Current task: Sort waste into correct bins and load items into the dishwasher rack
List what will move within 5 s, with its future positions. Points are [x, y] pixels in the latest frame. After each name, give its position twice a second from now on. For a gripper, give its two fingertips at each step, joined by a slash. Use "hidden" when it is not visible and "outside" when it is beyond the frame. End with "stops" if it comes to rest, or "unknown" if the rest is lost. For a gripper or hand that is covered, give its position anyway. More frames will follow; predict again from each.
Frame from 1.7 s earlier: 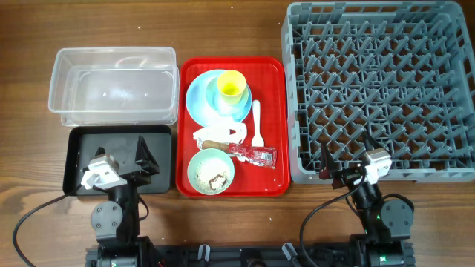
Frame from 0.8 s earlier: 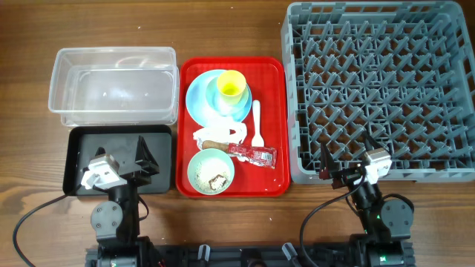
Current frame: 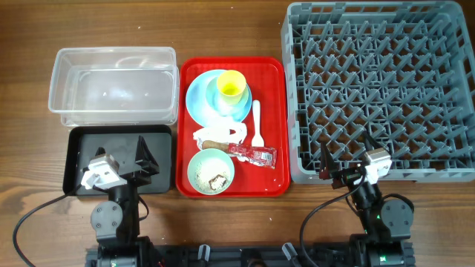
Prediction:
green bowl: [211, 171] [211, 171] [211, 171] [211, 171] [211, 171] [211, 171] [211, 171] [210, 171] [210, 170] hidden [148, 153]
brown food lump: [217, 182] [217, 182] [217, 182] [217, 182] hidden hidden hidden hidden hidden hidden [141, 154]
white rice: [210, 174] [210, 174] [210, 174] [210, 174] [210, 174] [210, 174] hidden hidden hidden hidden [145, 156]
robot's left gripper: [103, 148]/[139, 137] [117, 146]/[153, 141] [128, 112]/[162, 100] [197, 152]/[206, 150] [230, 161]/[248, 160] [227, 164]/[241, 164] [232, 169]/[239, 169] [233, 168]/[236, 168] [233, 167]/[233, 167] [190, 142]/[190, 142] [146, 142]/[152, 139]

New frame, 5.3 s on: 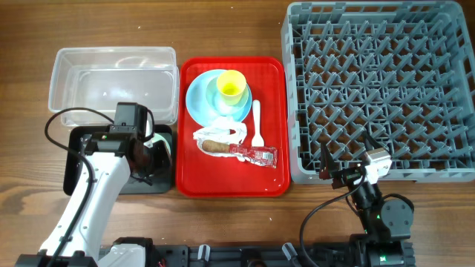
green bowl: [148, 154] [149, 154] [146, 154] [139, 155] stops
white rice: hidden [148, 157] [147, 156] [140, 156] [139, 159] stops
robot's left gripper: [157, 168]/[169, 163] [126, 161]/[140, 154] [105, 167]/[119, 159] [100, 169]/[119, 156] [152, 148]/[156, 145] [152, 149]/[161, 144] [154, 151]/[161, 147] [154, 152]/[159, 150] [151, 151]/[158, 147] stops

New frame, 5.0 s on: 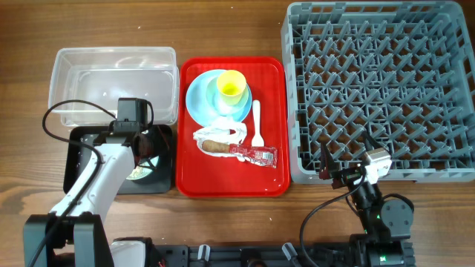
green bowl: [137, 158] [137, 158] [137, 158] [132, 150] [126, 143] [121, 138] [118, 140] [132, 147] [171, 163] [193, 170] [203, 170]
brown food lump: hidden hidden hidden hidden hidden [116, 154] [115, 166] [114, 173] hidden hidden [114, 173]
white rice: [138, 162] [138, 162] [138, 162] [128, 162] [118, 162] [113, 162] [117, 163] [118, 163] [117, 159] stops
robot's left gripper: [150, 148]/[158, 145] [151, 147]/[158, 144] [153, 148]/[156, 147] [152, 146]/[152, 146] [115, 128]/[115, 128] [114, 129]/[114, 129] [110, 129]/[110, 129] [110, 137]/[110, 137] [169, 144]/[169, 144] [225, 169]/[225, 169] [210, 155]/[226, 152]

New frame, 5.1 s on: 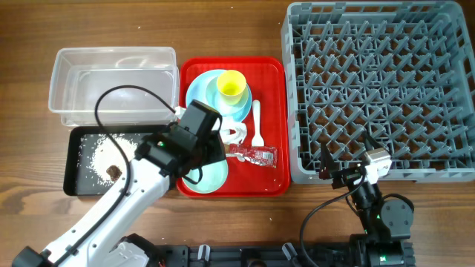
red wrapper: [253, 155] [253, 155] [253, 155] [253, 155] [253, 155] [253, 155] hidden hidden [253, 154] [224, 130] [166, 85]
robot's left gripper: [207, 151]/[223, 147] [228, 142]/[242, 134] [209, 135]/[225, 128] [154, 129]/[154, 129] [186, 125]/[186, 125] [180, 124]/[180, 124] [215, 131]/[230, 128] [257, 161]/[280, 145] [253, 162]/[261, 148] [249, 126]/[249, 126] [131, 76]/[131, 76]
robot's right gripper: [323, 143]/[362, 132] [323, 143]/[362, 132] [323, 143]/[362, 132] [324, 141]/[360, 134] [363, 112]/[399, 123] [250, 123]/[258, 122] [299, 116]/[343, 117] [304, 118]/[348, 119] stops

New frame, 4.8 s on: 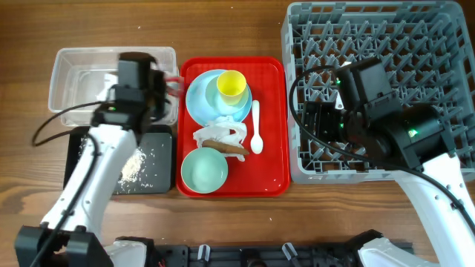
red wrapper: [166, 85] hidden hidden [139, 92] [139, 92] [139, 92] [139, 92] [139, 91] stops
crumpled white napkin: [220, 136] [220, 136] [220, 136] [220, 136] [220, 137] [210, 130] [161, 90] [130, 74] [127, 93] [126, 101] [126, 101]
robot's left gripper: [164, 83]/[164, 83] [126, 95]/[130, 65] [186, 127]/[211, 113] [219, 136]/[245, 136] [218, 137]/[245, 139] [232, 138]/[233, 138] [222, 107]/[222, 107] [122, 67]/[122, 67] [130, 91]/[160, 72] [233, 149]/[236, 148] [228, 167]/[233, 166]

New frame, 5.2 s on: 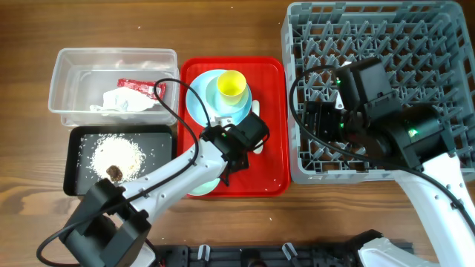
brown carrot: hidden [228, 155] hidden hidden hidden hidden hidden hidden [149, 145] stops
robot's left gripper: [222, 160]/[227, 159] [226, 158]/[235, 150] [227, 163]/[234, 155] [230, 148]/[232, 145] [148, 139]/[148, 136] [144, 151]/[145, 145] [143, 153]/[147, 139] [168, 146]/[175, 142] [101, 156]/[123, 125] stops
robot's right gripper: [304, 117]/[348, 119] [304, 117]/[348, 119] [304, 117]/[348, 119] [304, 117]/[348, 119] [304, 117]/[348, 119] [304, 117]/[348, 119] [304, 117]/[348, 119] [304, 117]/[348, 119] [222, 132]/[227, 130] [196, 175]/[207, 169] [220, 144]/[234, 138]

